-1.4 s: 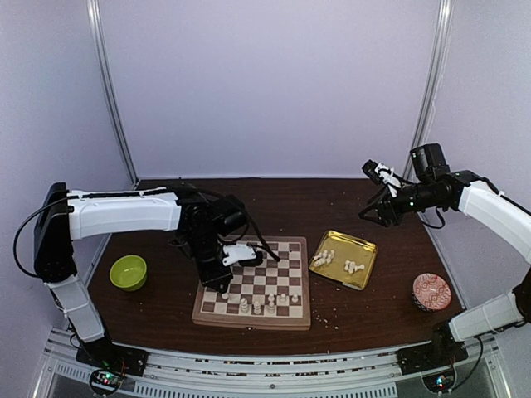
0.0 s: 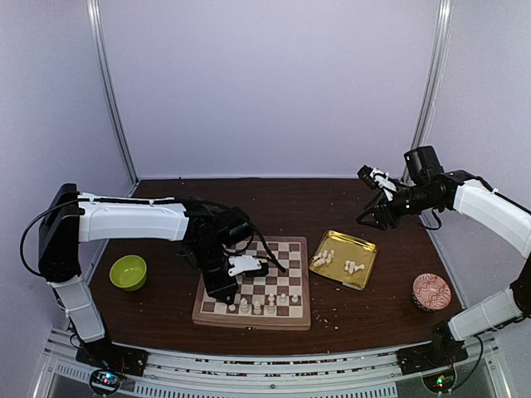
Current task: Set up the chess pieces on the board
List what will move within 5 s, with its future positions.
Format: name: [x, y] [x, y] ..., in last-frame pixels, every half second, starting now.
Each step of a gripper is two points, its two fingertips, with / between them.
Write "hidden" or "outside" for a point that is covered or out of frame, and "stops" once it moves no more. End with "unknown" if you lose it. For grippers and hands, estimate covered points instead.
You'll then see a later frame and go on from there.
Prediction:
robot's left gripper: [230, 301]/[230, 303] [230, 301]/[231, 304] [229, 300]/[232, 307] [241, 261]/[246, 275] [282, 196]/[300, 211] [290, 212]/[306, 222] [286, 219]/[302, 227] stops
robot's right gripper: [356, 221]/[363, 210] [356, 223]/[363, 212] [355, 224]/[362, 213] [354, 224]/[361, 213] [351, 238]/[357, 229] [344, 259]/[349, 251] [335, 249]/[339, 243] [332, 251]/[336, 246] [331, 254]/[334, 252] [332, 253]/[333, 252] [342, 237]/[343, 236]

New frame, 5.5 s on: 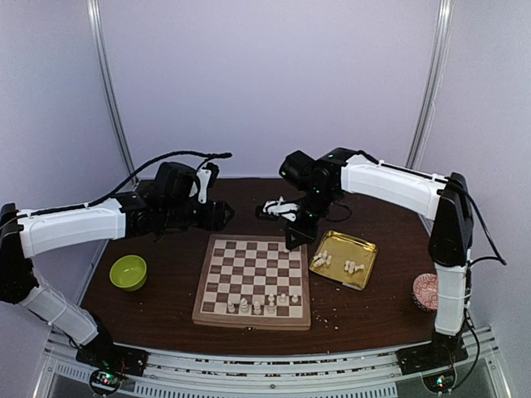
white chess pawn: [290, 249] [282, 274] [282, 276] [281, 277] [281, 277] [281, 277] [272, 274] [253, 278] [244, 290] [255, 294] [258, 296]
robot's left gripper: [216, 210]/[234, 214] [206, 209]/[225, 212] [221, 213]/[239, 218] [271, 239]/[281, 250] [277, 261]/[283, 273] [280, 269]/[285, 278] [280, 274]/[281, 276] [246, 273]/[247, 275] [247, 286]/[247, 287] [256, 289]/[257, 291] [260, 292]/[261, 294]
robot's right gripper: [290, 247]/[291, 245] [282, 275]/[283, 273] [299, 263]/[301, 257] [349, 237]/[351, 231] [350, 231]/[354, 226] [350, 231]/[353, 225] [349, 233]/[353, 228] [348, 234]/[352, 229] [348, 236]/[351, 231] stops

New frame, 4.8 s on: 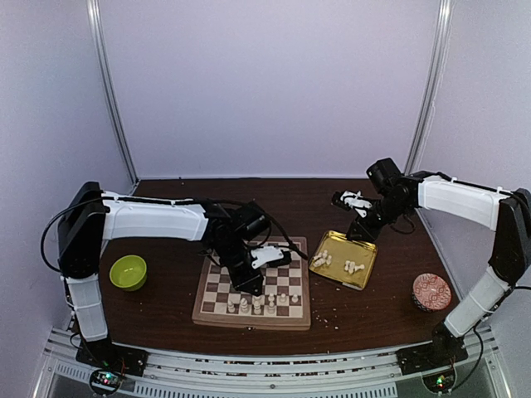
robot's left gripper: [258, 292]/[259, 294] [261, 293]/[262, 295] [260, 293]/[262, 297] [261, 278]/[264, 287] [248, 199]/[259, 212] [242, 208]/[253, 220] [240, 204]/[251, 216] stops
robot's right gripper: [347, 238]/[351, 233] [347, 238]/[351, 233] [347, 238]/[350, 233] [348, 238]/[351, 232] [350, 257]/[353, 251] [350, 264]/[354, 257] [327, 257]/[330, 251] [327, 261]/[330, 255] [329, 260]/[331, 257] [331, 262]/[332, 260] [316, 253]/[317, 251]

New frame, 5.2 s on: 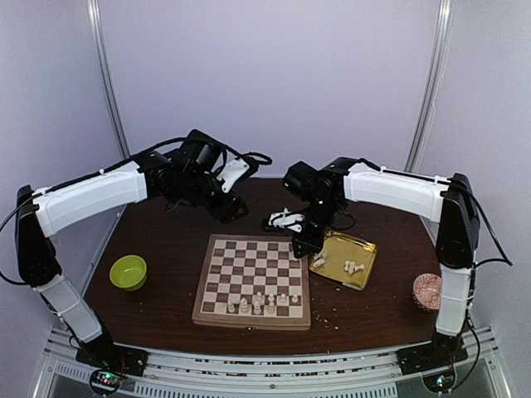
white chess pawn: hidden [284, 274] [284, 274] [284, 274] [284, 274] [284, 274] [276, 272] [265, 275] [249, 285] [240, 292] [244, 295]
robot's left gripper: [234, 200]/[246, 213] [228, 189]/[241, 202] [228, 189]/[242, 202] [253, 220]/[262, 231] [288, 263]/[295, 274] [282, 269]/[287, 277] [284, 271]/[285, 274] [255, 262]/[256, 265] [233, 285]/[234, 287] [243, 290]/[244, 292] [247, 290]/[248, 292]
robot's right gripper: [298, 256]/[298, 254] [284, 276]/[284, 274] [294, 269]/[295, 262] [344, 246]/[347, 240] [344, 239]/[347, 233] [343, 242]/[346, 236] [343, 244]/[346, 238] [343, 246]/[345, 240] [342, 249]/[345, 244] stops

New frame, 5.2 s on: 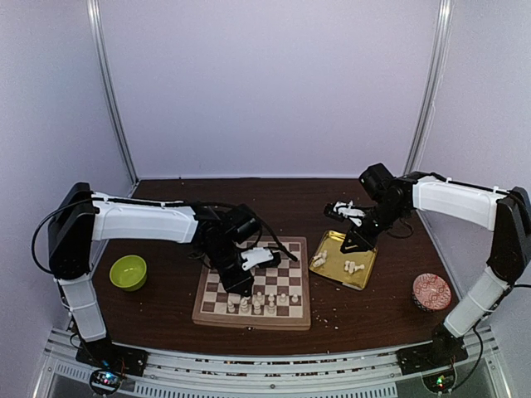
robot's left gripper: [248, 293]/[249, 295] [248, 293]/[249, 295] [247, 292]/[250, 297] [253, 268]/[257, 277] [249, 207]/[260, 218] [240, 202]/[252, 213] stops
robot's right gripper: [342, 251]/[345, 245] [342, 252]/[345, 246] [343, 252]/[345, 247] [343, 253]/[345, 247] [351, 254]/[355, 249] [335, 245]/[338, 240] [322, 256]/[324, 252] [322, 258]/[325, 254] [325, 255]/[327, 250] [326, 249]/[330, 244] [327, 260]/[331, 255]

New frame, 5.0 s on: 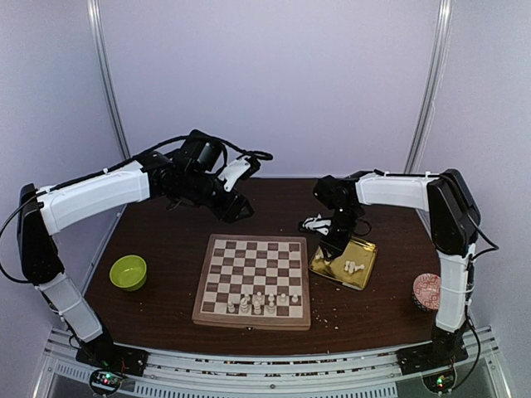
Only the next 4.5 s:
white chess piece: [328, 261] [325, 266] [322, 271] [318, 276] [312, 237] [305, 199] [299, 235] [286, 265] stops
white chess piece: hidden hidden hidden hidden hidden [289, 248] [282, 261] [274, 275] [265, 292] [265, 293]
white chess piece: [319, 256] [319, 258] hidden hidden hidden [322, 273] stops
gold square tray: [343, 260] [343, 262] [343, 265] [344, 269] stops
robot's left gripper: [240, 203]/[252, 214] [241, 205]/[253, 215] [243, 207]/[254, 218] [244, 209]/[255, 220] [252, 220]/[262, 233] [292, 209]/[304, 225] [269, 197]/[283, 212] [216, 204]/[234, 214] [211, 207]/[229, 217] [213, 215]/[230, 227]
robot's right gripper: [327, 260]/[331, 254] [327, 261]/[329, 259] [322, 278]/[322, 276] [320, 278]/[321, 277] [320, 241]/[320, 240] [313, 198]/[313, 197] [315, 226]/[316, 224] [287, 264]/[287, 261] [283, 265]/[284, 262] [287, 268]/[289, 261]

